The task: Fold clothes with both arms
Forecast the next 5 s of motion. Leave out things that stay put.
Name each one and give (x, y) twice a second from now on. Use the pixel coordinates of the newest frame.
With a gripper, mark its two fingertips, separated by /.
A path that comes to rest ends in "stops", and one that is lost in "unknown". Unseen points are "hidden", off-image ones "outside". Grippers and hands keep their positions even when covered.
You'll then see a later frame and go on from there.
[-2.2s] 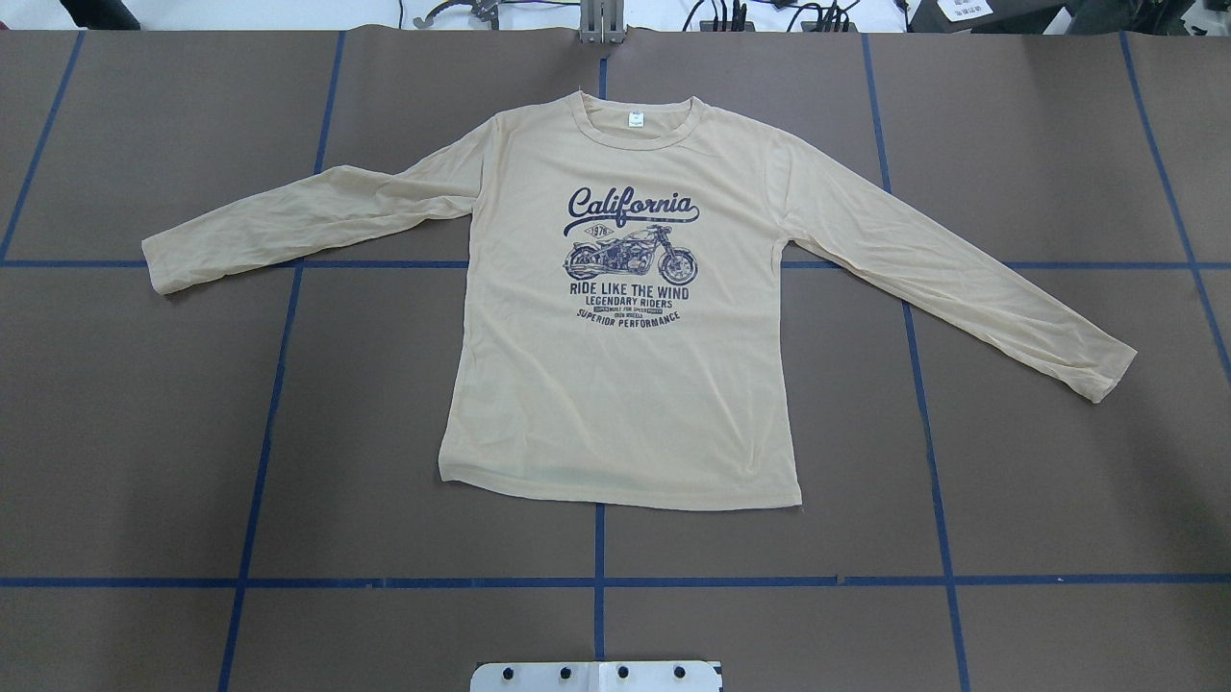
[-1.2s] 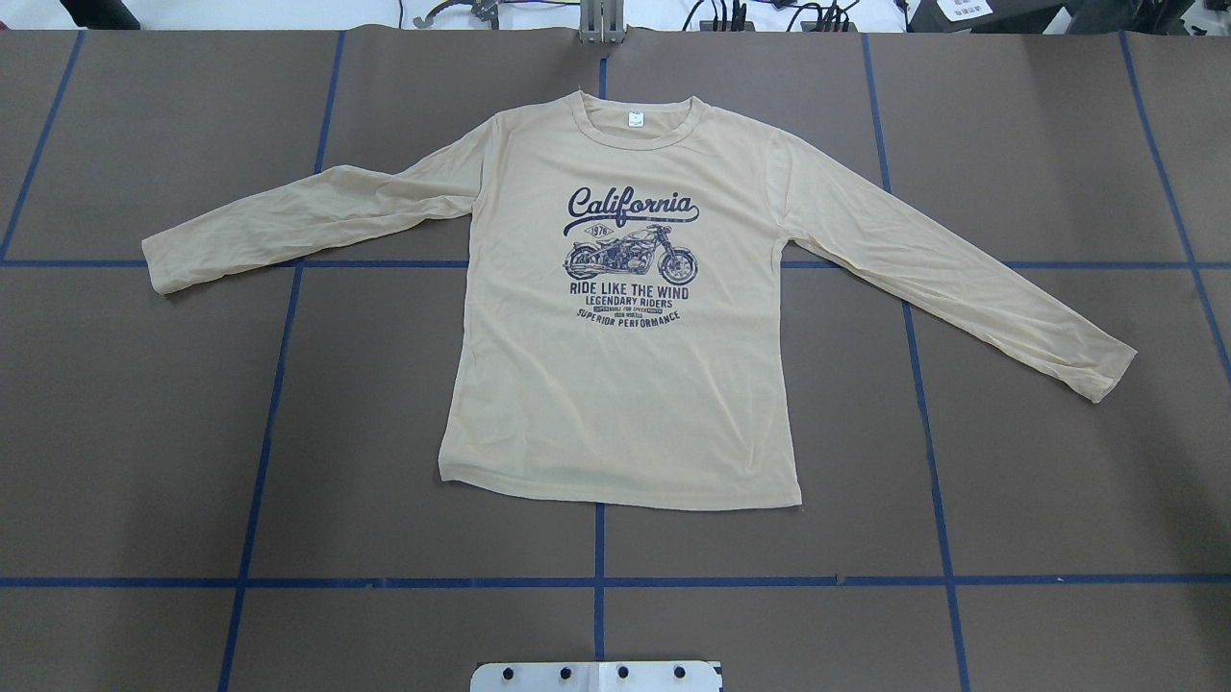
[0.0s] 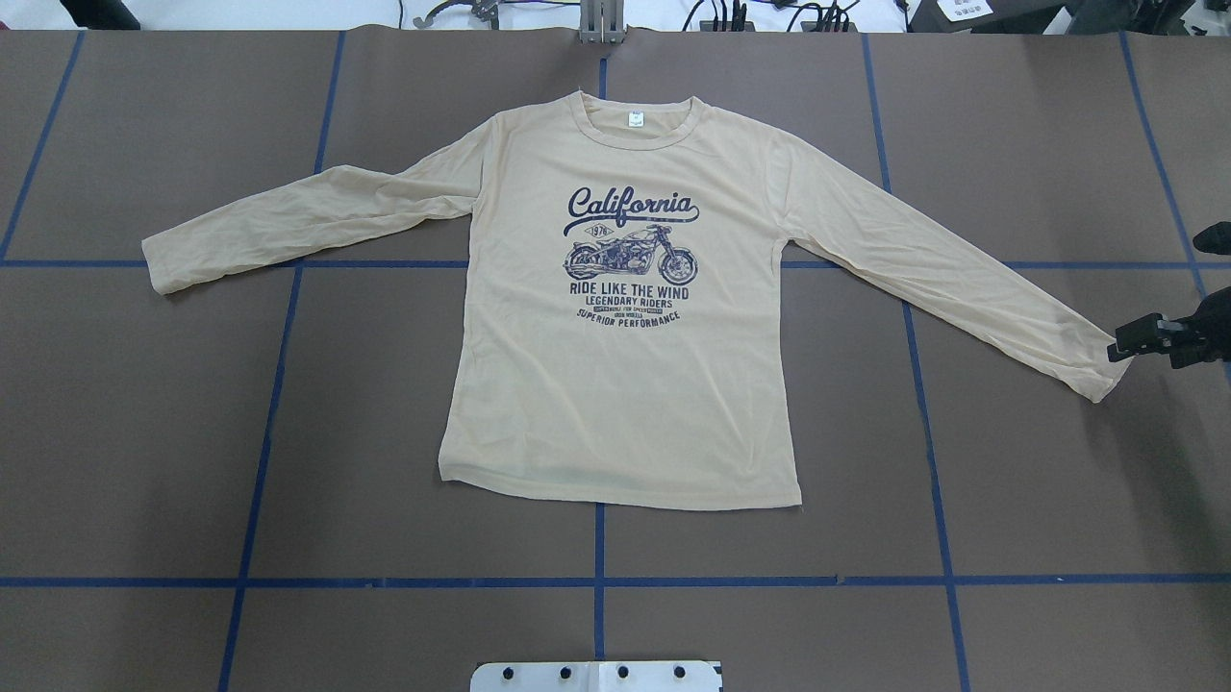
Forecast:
cream long-sleeve shirt: (627, 294) (627, 294) (627, 294) (627, 294) (627, 294) (623, 293) (609, 292) (594, 290) (585, 292) stops
robot's right gripper: (1112, 354)/(1172, 360) (1097, 342)/(1153, 348) (1100, 344)/(1154, 351) (1106, 349)/(1153, 356) (1120, 352)/(1128, 354) (1079, 317)/(1079, 317) (892, 232)/(893, 232) (682, 188)/(683, 189) (496, 207)/(497, 208) (437, 212)/(448, 214) (383, 169)/(445, 195)

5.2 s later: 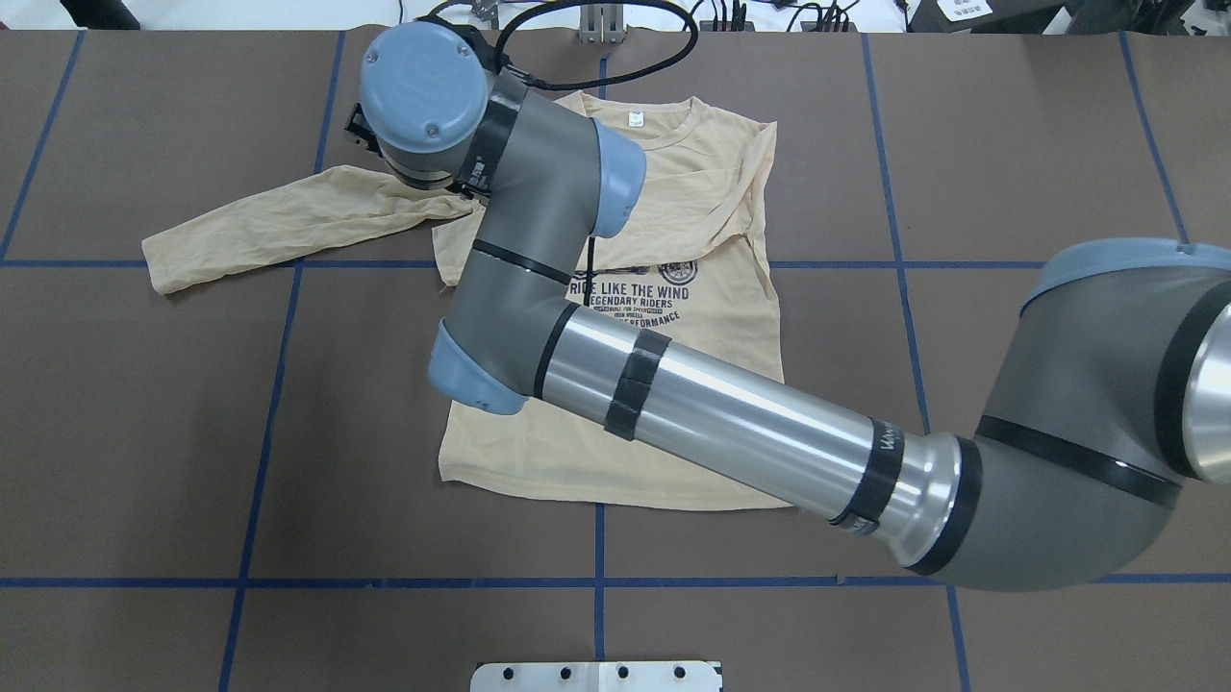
robot's left gripper: outside (49, 220)/(110, 222) (93, 216)/(146, 217) (130, 234)/(171, 235) (139, 255)/(173, 257) (136, 253)/(167, 255) (120, 232)/(151, 234) stops
robot's right gripper: (397, 158)/(472, 194) (581, 190)/(649, 231) (724, 216)/(789, 258) (759, 225)/(823, 267) stops

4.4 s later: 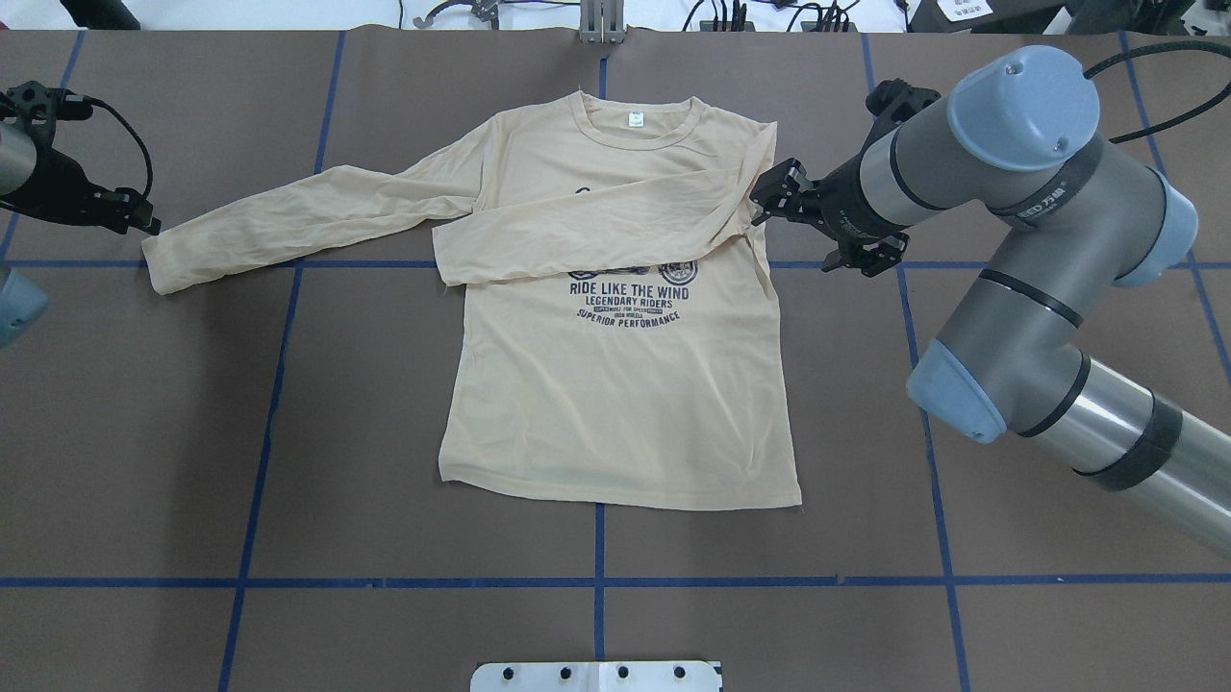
cream long-sleeve shirt: (583, 294) (583, 294) (583, 294) (583, 294) (584, 294) (588, 294) (599, 295) (612, 300) stops
robot's left gripper: (127, 229)/(157, 231) (128, 232)/(159, 234) (131, 236)/(161, 238) (134, 243)/(164, 245) (145, 249)/(167, 251) (184, 249)/(185, 249) (322, 207)/(323, 206) (566, 201)/(567, 201) (711, 203)/(712, 202) (748, 212)/(750, 211) (751, 212)/(779, 191)
robot's right gripper: (758, 221)/(822, 263) (759, 222)/(823, 263) (759, 222)/(823, 263) (759, 222)/(823, 263) (758, 221)/(822, 263) (762, 220)/(826, 262) (809, 225)/(873, 264) (879, 236)/(946, 267) (903, 245)/(970, 275) (908, 245)/(975, 275) (908, 254)/(975, 286)

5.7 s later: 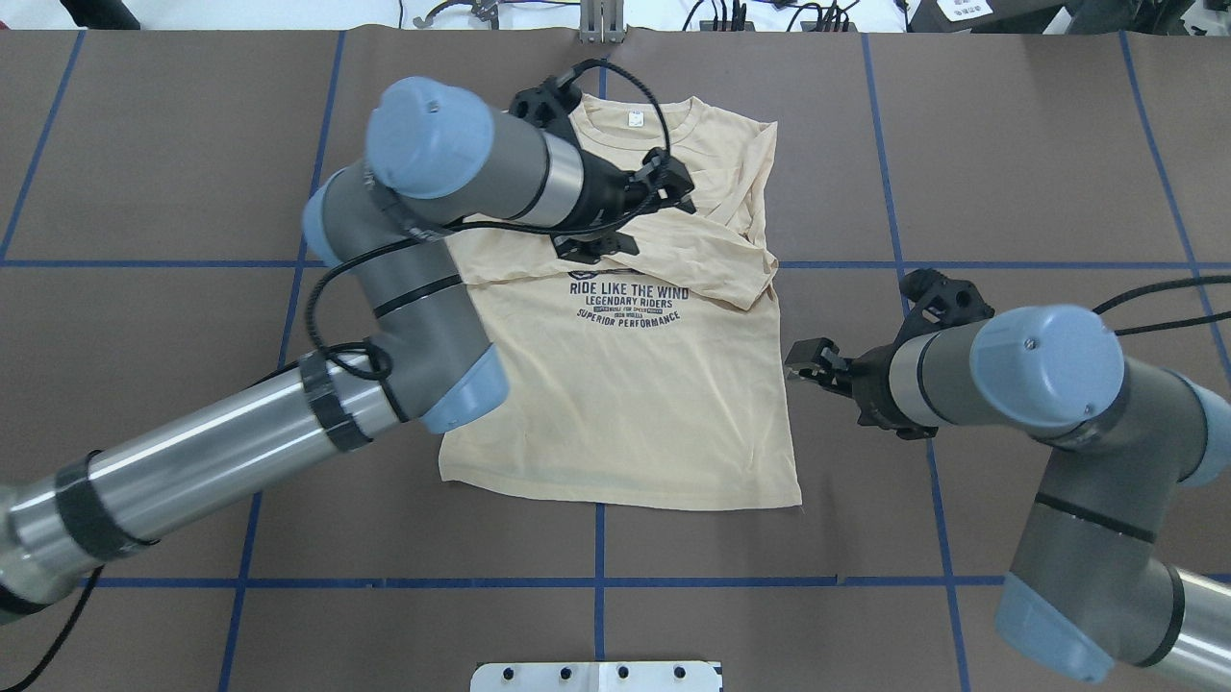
robot's left gripper: (630, 245)/(682, 209) (427, 260)/(481, 245) (343, 268)/(398, 262) (333, 268)/(389, 261) (332, 266)/(388, 259) (329, 267)/(385, 260) (327, 268)/(383, 261) (323, 271)/(379, 264) (331, 281)/(386, 270) (387, 389)/(441, 363) (413, 451)/(480, 421)
robot's right gripper: (794, 377)/(858, 416) (768, 437)/(830, 478) (756, 474)/(811, 522) (758, 474)/(811, 524) (770, 461)/(815, 515) (772, 464)/(813, 514) (776, 467)/(813, 512) (782, 476)/(803, 502) (790, 491)/(791, 492) stops

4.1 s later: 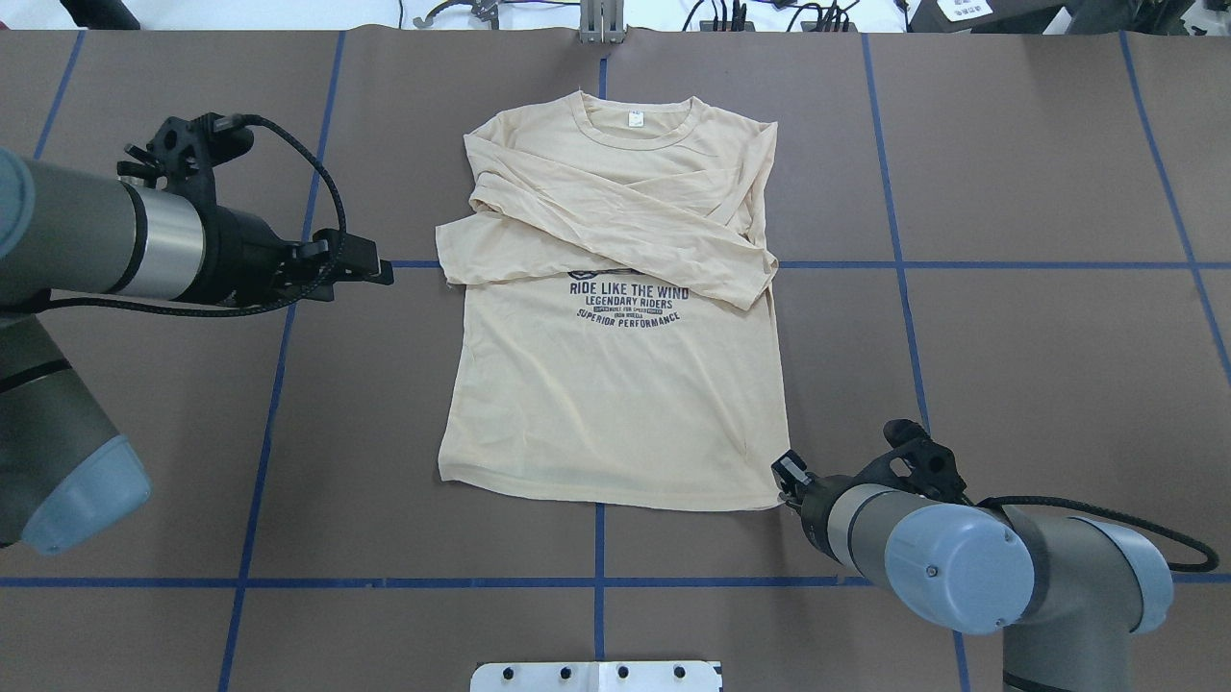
cream long-sleeve shirt: (619, 304) (619, 304) (619, 304) (619, 304) (619, 304) (619, 304) (619, 304) (619, 304) (619, 304) (618, 311) (617, 339)
robot's left gripper: (335, 289)/(390, 275) (396, 412)/(452, 385) (422, 460)/(489, 431) (436, 466)/(501, 435) (430, 456)/(486, 428) (431, 456)/(479, 431) (430, 461)/(476, 437) (432, 468)/(474, 446) (445, 472)/(470, 458) (457, 470)/(458, 470) (451, 543)/(451, 543)
robot's right gripper: (789, 492)/(790, 493) (787, 494)/(788, 495) (789, 489)/(790, 491) (790, 488)/(790, 490) (790, 488)/(791, 489) (790, 486)/(791, 487) (789, 486)/(790, 487) (789, 486)/(790, 487) (789, 485)/(790, 487) (792, 480)/(793, 481) (825, 485)/(826, 486)

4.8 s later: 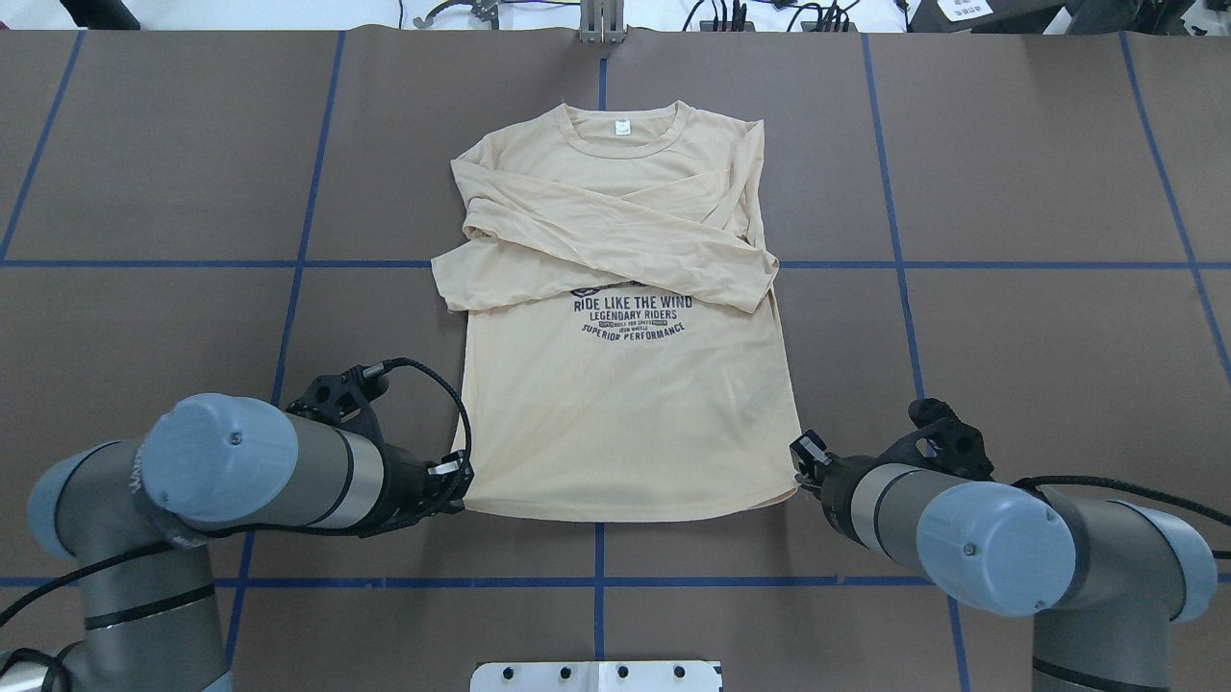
cream long-sleeve shirt: (617, 319) (616, 365) (615, 411) (614, 441) (610, 402) (604, 354) (600, 331) (597, 321) (596, 317) stops
robot's left gripper: (457, 502)/(457, 502) (456, 584)/(457, 584) (457, 600)/(457, 600) (446, 599)/(446, 599) (453, 548)/(454, 548) (450, 375)/(450, 375) (419, 281)/(419, 280) (424, 272)/(424, 271) (431, 265)/(431, 264) (429, 261)/(430, 261) (422, 247)/(430, 242)
robot's right gripper: (806, 476)/(807, 477) (843, 528)/(845, 529) (840, 614)/(842, 615) (838, 640)/(839, 642) (832, 510)/(833, 512) (784, 346)/(786, 347) (775, 255)/(776, 256) (749, 234)/(750, 235) (741, 220)/(742, 221) (747, 208)/(748, 209) (751, 197)/(755, 200)

